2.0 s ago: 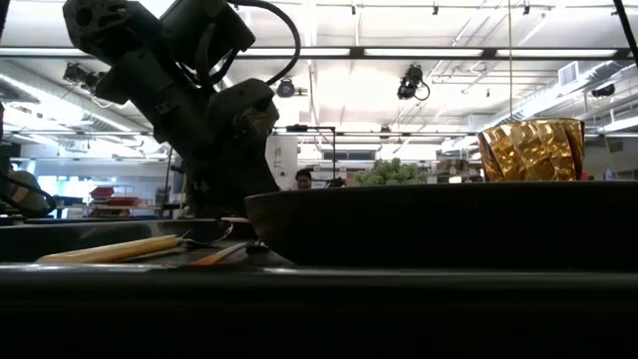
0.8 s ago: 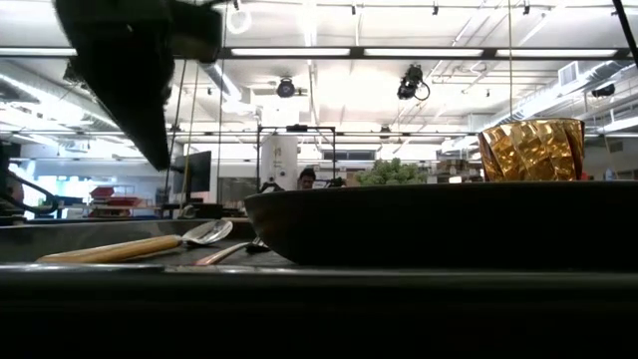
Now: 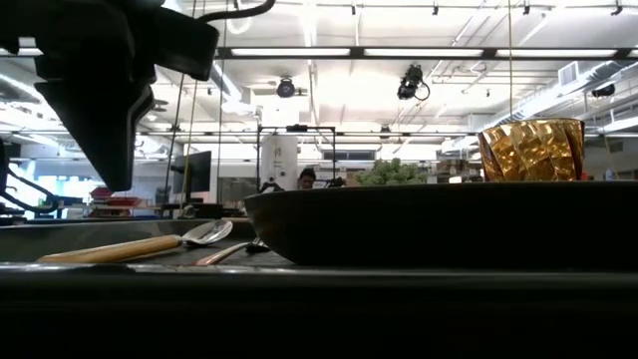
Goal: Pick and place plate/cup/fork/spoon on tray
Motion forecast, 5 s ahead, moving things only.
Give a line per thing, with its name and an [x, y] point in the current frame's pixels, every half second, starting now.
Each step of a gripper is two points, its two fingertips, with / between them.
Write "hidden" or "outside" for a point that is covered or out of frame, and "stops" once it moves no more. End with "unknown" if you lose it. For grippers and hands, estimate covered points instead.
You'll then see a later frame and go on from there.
wooden-handled spoon: [143, 245] [156, 245] [167, 245] [171, 244] [179, 244] [179, 244] [179, 244] [180, 245] [183, 241] stops
metal fork: [235, 248] [235, 248] [235, 248] [234, 246] [233, 247] [233, 247] [233, 248] [233, 249] [224, 243] stops
robot's left gripper: [124, 189]/[121, 190] [126, 235]/[124, 238] [142, 253]/[139, 256] [169, 229]/[166, 234] [211, 198]/[210, 201] [226, 209]/[211, 220] [270, 205]/[256, 217] [270, 245]/[257, 260] [247, 240]/[241, 251] [248, 199]/[249, 202] [238, 82]/[235, 73]

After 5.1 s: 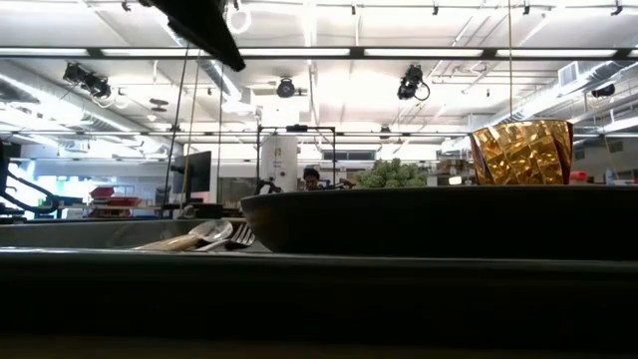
robot's left gripper: [240, 70]/[235, 59] [245, 57]/[236, 47] outside [190, 21]/[190, 20] [174, 28]/[174, 27] [169, 22]/[168, 22] [176, 39]/[176, 39] [166, 20]/[166, 20] [159, 31]/[159, 30] [161, 44]/[161, 44] [164, 54]/[164, 54]
robot's right gripper: outside outside outside outside [377, 13]/[376, 23] [408, 20]/[406, 31] [419, 15]/[417, 27] [438, 22]/[436, 34] [450, 29]/[448, 41] [458, 40]/[456, 51] [459, 61]/[458, 71]

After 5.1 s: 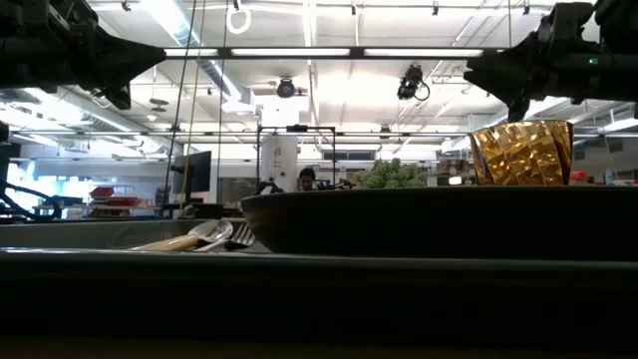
robot's left gripper: [164, 55]/[164, 54] [163, 56]/[163, 55] [163, 76]/[162, 76] [161, 88]/[160, 87] [164, 94]/[163, 93] stops
robot's right gripper: [463, 65]/[461, 75] [465, 66]/[463, 76] [463, 88]/[461, 97] [462, 113]/[463, 120] stops

